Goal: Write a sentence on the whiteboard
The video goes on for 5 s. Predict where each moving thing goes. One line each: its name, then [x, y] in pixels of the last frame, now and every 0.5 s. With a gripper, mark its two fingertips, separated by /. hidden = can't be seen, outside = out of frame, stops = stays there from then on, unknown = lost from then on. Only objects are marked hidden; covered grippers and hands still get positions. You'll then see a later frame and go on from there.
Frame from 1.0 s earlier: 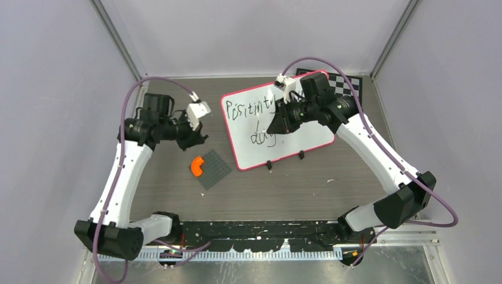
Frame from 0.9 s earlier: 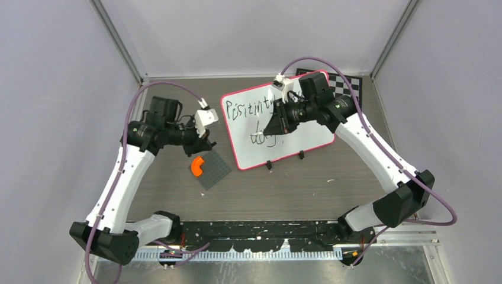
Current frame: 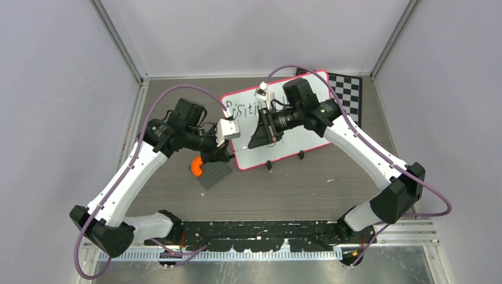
white marker pen: [256, 145] [255, 148] [255, 150] [254, 151] [254, 151] [254, 152] [253, 152] [252, 153] [250, 153] [252, 143] [255, 131]
black marker cap: [231, 156] [231, 156] [231, 156] [232, 157] [231, 158] [232, 160] [233, 160] [235, 159] [237, 158] [239, 148] [242, 134]
robot's left gripper: [230, 158]/[230, 159] [229, 157]/[229, 159] [229, 157]/[229, 159] [230, 158]/[230, 159] [229, 159]/[229, 160] [230, 161]/[230, 162] [231, 161]/[231, 163] [235, 159]/[235, 161] [237, 159]/[237, 160] [234, 155]/[235, 156] [238, 136]/[242, 146]

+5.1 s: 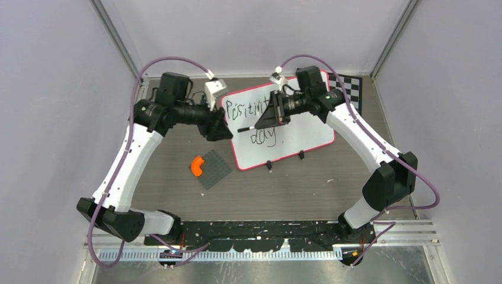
white marker pen: [256, 127] [254, 119] [252, 121] [251, 127] [252, 132] [239, 124] [193, 114] [165, 137] [165, 152] [168, 155] [168, 156]
black marker cap: [243, 129] [241, 121] [238, 123] [236, 130] [238, 136] [225, 130] [199, 115] hidden hidden hidden [163, 166]
robot's left gripper: [228, 126]/[234, 136] [232, 126]/[235, 125] [235, 121]/[236, 126] [241, 136]/[241, 138] [245, 146]/[245, 147] [244, 142]/[244, 143] [181, 119]/[183, 120] [159, 158]/[162, 158] [158, 165]/[162, 165] [158, 169]/[166, 170] [148, 137]/[169, 141]
robot's right gripper: [255, 128]/[256, 128] [254, 118]/[255, 118] [250, 120]/[250, 121] [248, 126]/[248, 127] [249, 136]/[249, 136] [251, 135]/[254, 132] [278, 115]/[285, 115] [283, 126]/[290, 126] [283, 126]/[291, 126] [283, 127]/[292, 126] [304, 112]/[316, 112]

